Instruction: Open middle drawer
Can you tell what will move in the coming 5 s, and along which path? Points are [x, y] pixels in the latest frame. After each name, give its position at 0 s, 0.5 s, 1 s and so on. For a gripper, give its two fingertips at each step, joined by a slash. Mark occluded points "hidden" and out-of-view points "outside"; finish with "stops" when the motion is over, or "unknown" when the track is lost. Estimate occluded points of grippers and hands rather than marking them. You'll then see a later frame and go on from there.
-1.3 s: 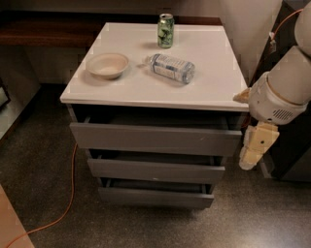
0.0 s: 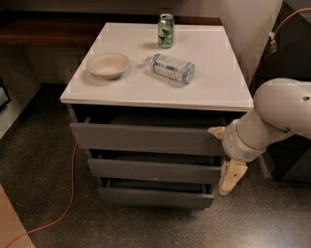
robot gripper: [209, 130]/[223, 192] [199, 141]/[215, 200] [192, 150]/[208, 205] [189, 157]/[204, 208] [190, 159]/[204, 209] [185, 163]/[200, 210] [183, 161]/[197, 207] [182, 159]/[194, 203] [182, 160]/[191, 199] [181, 162]/[186, 188] [181, 166]/[184, 182]

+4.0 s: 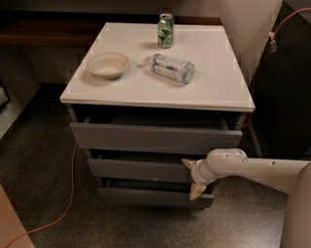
grey drawer: [156, 168] [156, 168] [156, 170] [155, 171] [155, 171] [155, 174] stops
robot gripper: [182, 160]/[191, 199] [181, 162]/[186, 188] [181, 166]/[184, 182] [182, 169]/[184, 181] [182, 169]/[184, 181] [181, 173]/[183, 185] [182, 173]/[183, 185] [182, 173]/[183, 185] [182, 173]/[183, 185] [182, 174]/[184, 193] [183, 175]/[188, 220]

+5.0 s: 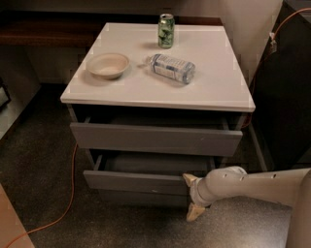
robot gripper: [183, 175]/[188, 220] [182, 196]/[185, 225] [182, 215]/[182, 219] [183, 210]/[183, 214] [182, 201]/[182, 205] [182, 189]/[182, 193] [182, 178]/[183, 182] [181, 171]/[182, 175] [180, 172]/[181, 176] [180, 174]/[180, 178] [179, 178]/[180, 182]

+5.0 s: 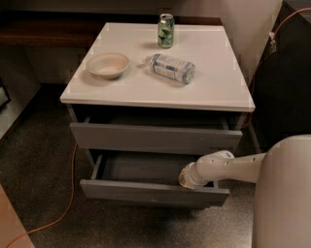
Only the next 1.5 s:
grey drawer: [155, 180] [154, 184] [154, 187] [154, 190]
robot gripper: [179, 178]/[180, 182] [180, 185]/[180, 189] [180, 193]/[181, 197] [180, 198]/[181, 202]

